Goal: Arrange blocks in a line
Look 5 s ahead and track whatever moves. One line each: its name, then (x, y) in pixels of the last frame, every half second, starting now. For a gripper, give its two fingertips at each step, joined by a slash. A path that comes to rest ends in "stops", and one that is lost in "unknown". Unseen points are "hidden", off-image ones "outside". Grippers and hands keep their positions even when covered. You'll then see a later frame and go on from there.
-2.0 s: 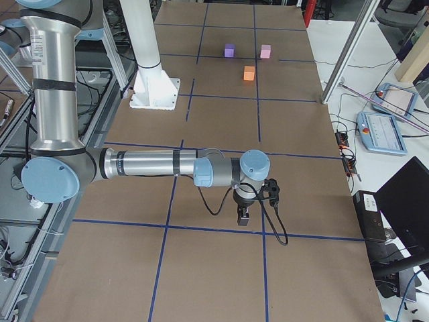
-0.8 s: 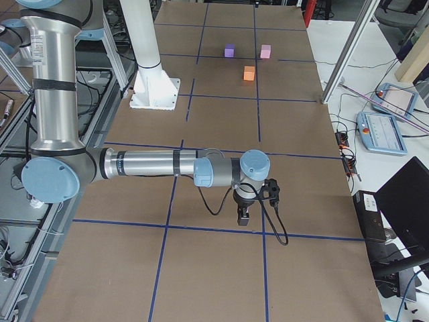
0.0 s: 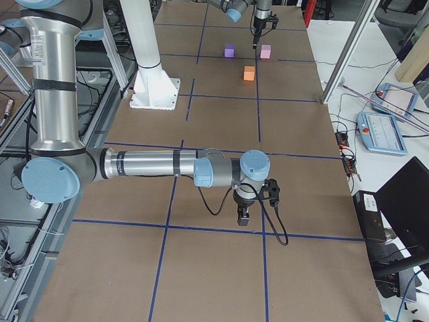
orange block: (249, 73) (249, 73) (249, 73) (249, 73) (249, 73) (249, 73) (250, 73) (253, 71) (252, 58) (250, 45) (250, 44)
robot's left gripper: (253, 43)/(251, 50) (248, 54)/(247, 62) (244, 62)/(243, 70) (245, 65)/(244, 73) (245, 67)/(245, 74) (246, 70)/(245, 77) (244, 72)/(244, 79) (247, 71)/(247, 76) (251, 54)/(251, 58) (246, 43)/(245, 47) (245, 46)/(244, 50)

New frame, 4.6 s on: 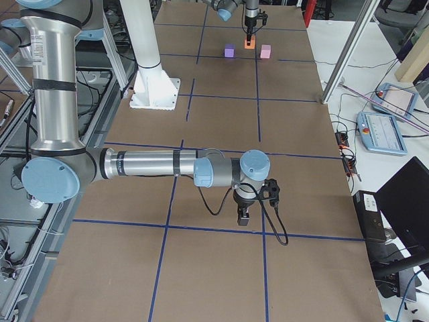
robot's left gripper: (245, 43)/(245, 47) (245, 46)/(244, 50) (245, 49)/(244, 52) (244, 50)/(244, 54) (244, 50)/(244, 54) (244, 50)/(243, 55) (244, 48)/(244, 54) (247, 41)/(247, 47) (250, 30)/(249, 36) (256, 11)/(254, 17) outside/(251, 3)

